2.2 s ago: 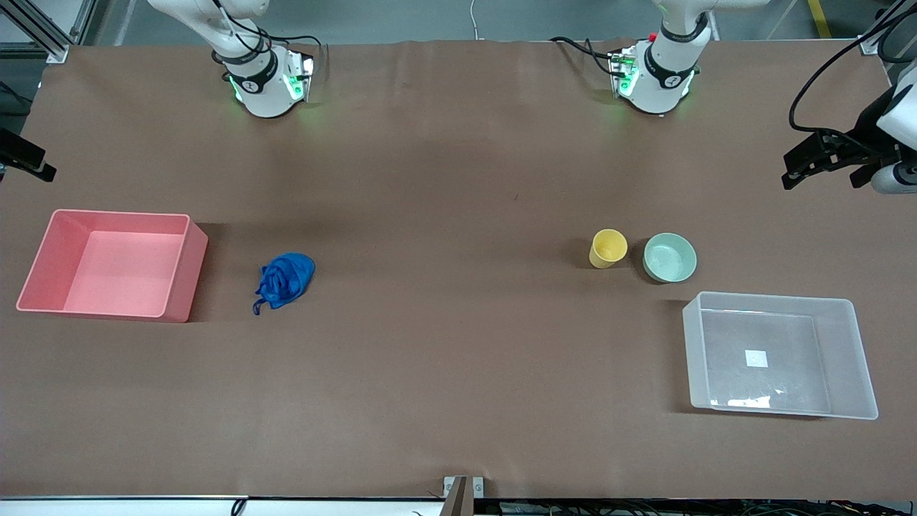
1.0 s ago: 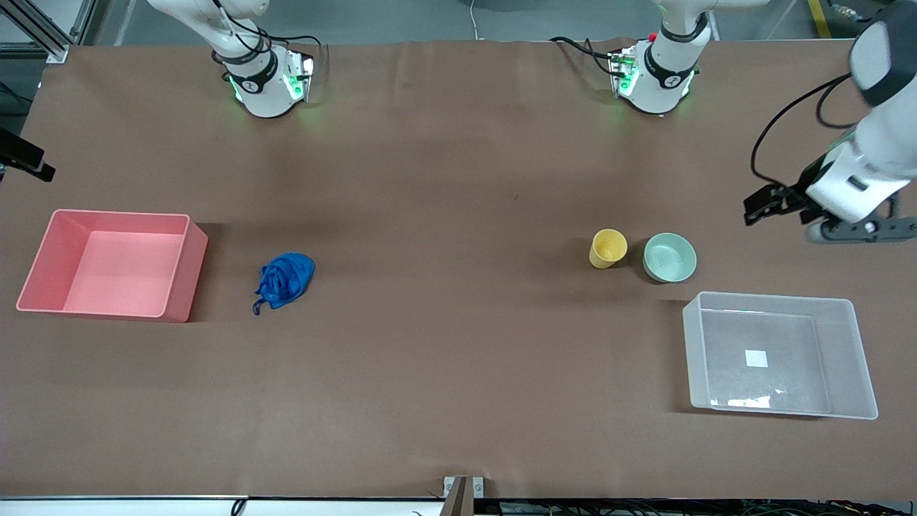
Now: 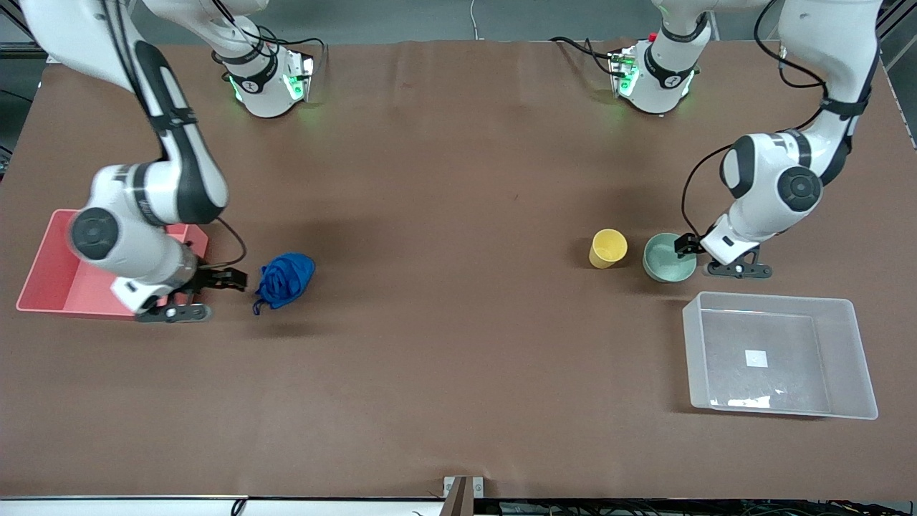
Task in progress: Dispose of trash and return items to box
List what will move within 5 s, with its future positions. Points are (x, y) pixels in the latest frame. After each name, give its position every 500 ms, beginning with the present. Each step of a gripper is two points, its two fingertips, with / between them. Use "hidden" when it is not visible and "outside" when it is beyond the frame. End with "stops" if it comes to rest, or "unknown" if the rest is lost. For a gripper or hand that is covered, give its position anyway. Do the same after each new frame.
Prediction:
crumpled blue cloth: (285, 280) (285, 280) (284, 280) (278, 277) (176, 256) (121, 251) (138, 256) (148, 261) stops
mint green bowl: (669, 258) (669, 258) (687, 247) (728, 259) (768, 321) (754, 341) (740, 346) stops
robot's left gripper: (680, 255)/(716, 257) (683, 259)/(698, 260) (699, 254)/(700, 254) (751, 261)/(753, 261) (793, 329)/(795, 329) (768, 342)/(770, 342) (764, 348)/(777, 347) (803, 338)/(851, 339) (802, 263)/(860, 266) (775, 209)/(834, 211) (730, 224)/(784, 229)
robot's right gripper: (201, 290)/(242, 287) (250, 289)/(288, 284) (257, 288)/(290, 284) (268, 283)/(275, 283) (168, 265)/(176, 265) (83, 254)/(90, 254) (131, 263)/(137, 262) (126, 271)/(149, 270) (53, 265)/(102, 262) (55, 214)/(109, 219) outside/(51, 159)

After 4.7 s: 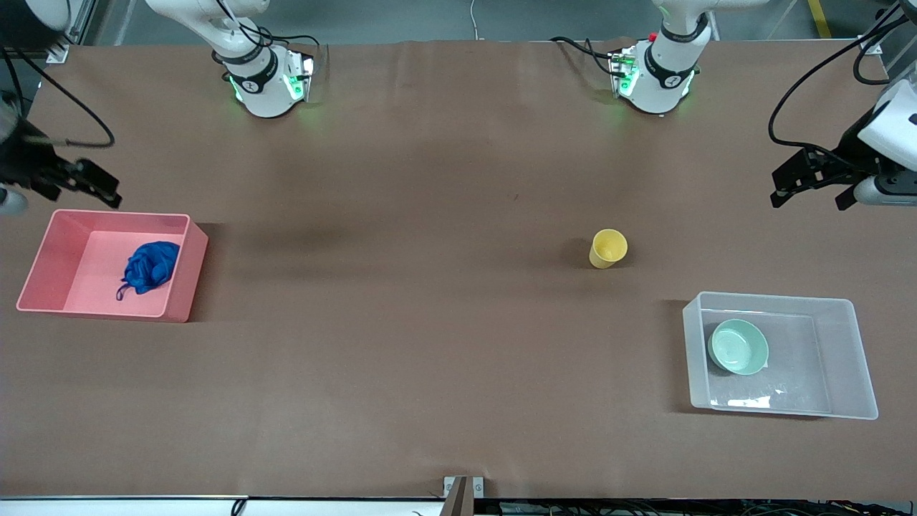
yellow cup: (608, 248) (608, 248) (608, 248) (608, 248) (608, 248) (651, 282) (711, 328) (751, 343) (751, 337) stops
robot's left gripper: (774, 204)/(833, 206) (694, 243)/(745, 251) (620, 243)/(661, 254) (610, 247)/(645, 256) (613, 249)/(626, 253) (629, 263)/(630, 263) (720, 325)/(721, 325) (768, 353)/(770, 353) (761, 334)/(764, 335) (764, 341)/(790, 343) (787, 299)/(841, 309)
robot's right gripper: (56, 194)/(113, 201) outside/(51, 163) outside/(55, 171) outside/(52, 176) stops

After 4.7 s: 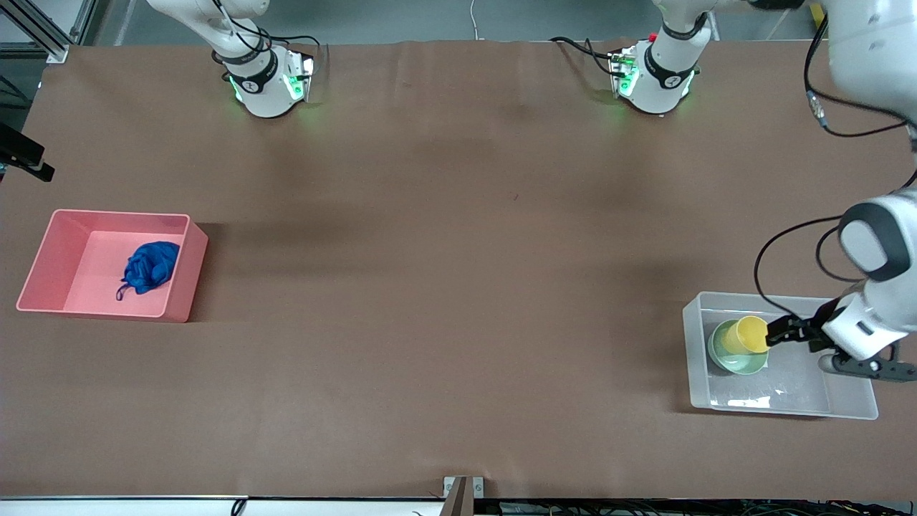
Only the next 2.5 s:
robot's left gripper: (770, 341)/(809, 347) (785, 271)/(842, 280) (774, 203)/(837, 208) (786, 195)/(852, 201) (781, 195)/(844, 200) (779, 194)/(842, 198)

